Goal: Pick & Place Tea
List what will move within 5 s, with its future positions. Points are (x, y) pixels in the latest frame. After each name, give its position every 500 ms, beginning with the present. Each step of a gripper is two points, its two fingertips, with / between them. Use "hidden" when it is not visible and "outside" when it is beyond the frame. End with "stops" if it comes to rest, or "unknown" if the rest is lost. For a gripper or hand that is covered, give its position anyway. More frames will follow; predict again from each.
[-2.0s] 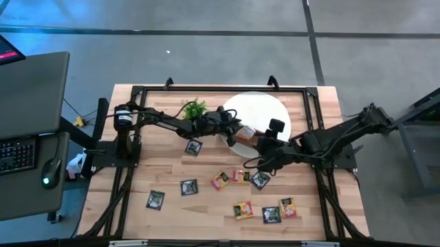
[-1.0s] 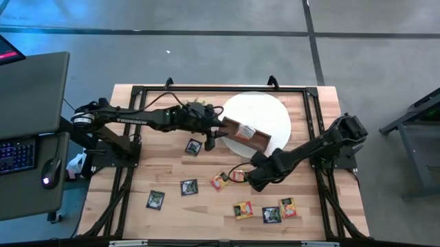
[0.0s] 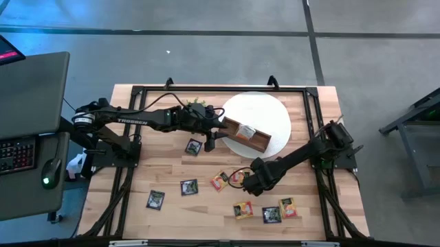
black tea packet: hidden hidden (264, 181) (264, 181) (264, 181) (264, 181) (263, 182) (249, 162) (255, 142) (260, 137) (261, 137)
robot's left gripper: (228, 128)/(228, 135) (228, 128)/(228, 135) (228, 128)/(228, 135) (228, 127)/(228, 134) (228, 127)/(228, 134) (228, 127)/(228, 134) (227, 125)/(228, 132) (224, 123)/(225, 130) (216, 125)/(217, 132) stops
robot's right gripper: (265, 179)/(271, 174) (269, 180)/(274, 174) (270, 180)/(274, 174) (270, 180)/(273, 174) (268, 178)/(272, 173) (268, 179)/(271, 175) (269, 177)/(269, 177) (253, 161)/(253, 161) (261, 132)/(261, 132) (266, 132)/(266, 132) (259, 140)/(262, 134)

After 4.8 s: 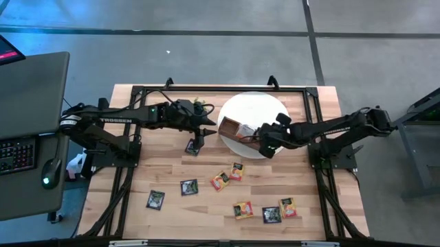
robot's right gripper: (265, 134)/(267, 130) (253, 175)/(254, 167) (273, 213)/(271, 205) (274, 211)/(273, 205) (263, 192)/(263, 191) (258, 141)/(258, 141) (262, 128)/(262, 128) (263, 135)/(260, 133) (262, 137)/(258, 133) (262, 142)/(258, 138) (260, 140)/(257, 134)

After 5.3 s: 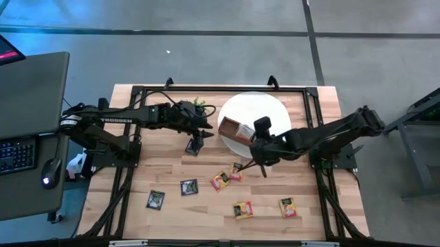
robot's left gripper: (213, 128)/(214, 134) (213, 128)/(214, 134) (213, 128)/(214, 134) (215, 127)/(216, 133) (208, 137)/(208, 144) (200, 153)/(199, 159) (188, 147)/(188, 155) (185, 145)/(187, 153) stops
robot's right gripper: (256, 139)/(254, 133) (253, 143)/(252, 137) (251, 147)/(249, 140) (239, 167)/(240, 161) (237, 167)/(239, 161) (238, 169)/(240, 164) (235, 159)/(235, 159) (235, 120)/(235, 120) (233, 116)/(233, 116) (233, 119)/(234, 116) (222, 153)/(224, 146)

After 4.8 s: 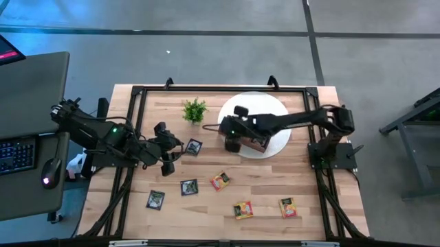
yellow and red tea packet: (220, 181) (220, 181) (220, 181) hidden hidden hidden hidden hidden (230, 124) stops
robot's right gripper: (226, 132)/(227, 125) (223, 174)/(226, 167) (224, 177)/(226, 172) (224, 146)/(224, 145) (225, 119)/(225, 119) (231, 118)/(231, 118) (229, 123)/(229, 123) (230, 122)/(231, 119) (228, 152)/(229, 145) (240, 202)/(240, 194) (240, 214)/(235, 208)

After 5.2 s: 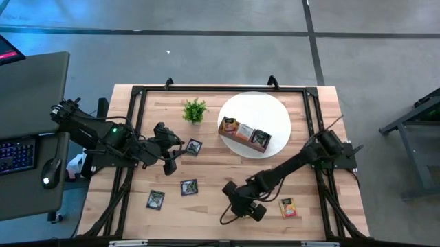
yellow and red tea packet: (243, 210) (239, 210) (225, 156) hidden hidden hidden hidden hidden (229, 125) stops
robot's right gripper: (239, 212)/(233, 207) (236, 206)/(234, 204) (220, 163)/(219, 163) (230, 113)/(230, 113) (229, 118)/(229, 118) (231, 117)/(231, 117) (228, 122)/(229, 121) (225, 133)/(227, 127) (258, 190)/(255, 182) (282, 207)/(280, 197) (288, 203)/(286, 196)

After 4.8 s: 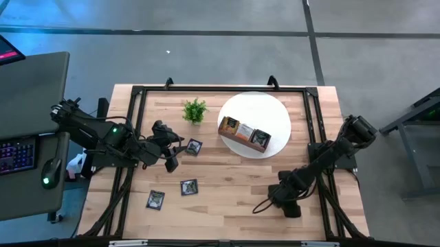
robot's left gripper: (185, 139)/(188, 146) (184, 138)/(188, 145) (184, 137)/(188, 144) (183, 137)/(187, 144) (182, 137)/(185, 144) (181, 137)/(184, 144) (181, 136)/(184, 144) (181, 142)/(184, 149) (179, 163)/(182, 168) (179, 184)/(180, 190) (185, 189)/(186, 196)
robot's right gripper: (286, 205)/(285, 196) (285, 199)/(285, 198) (249, 165)/(249, 165) (229, 123)/(229, 123) (230, 122)/(230, 122) (233, 121)/(233, 121) (233, 124)/(233, 123) (218, 141)/(220, 135) (199, 171)/(199, 166) (198, 187)/(198, 182) (201, 186)/(204, 181)

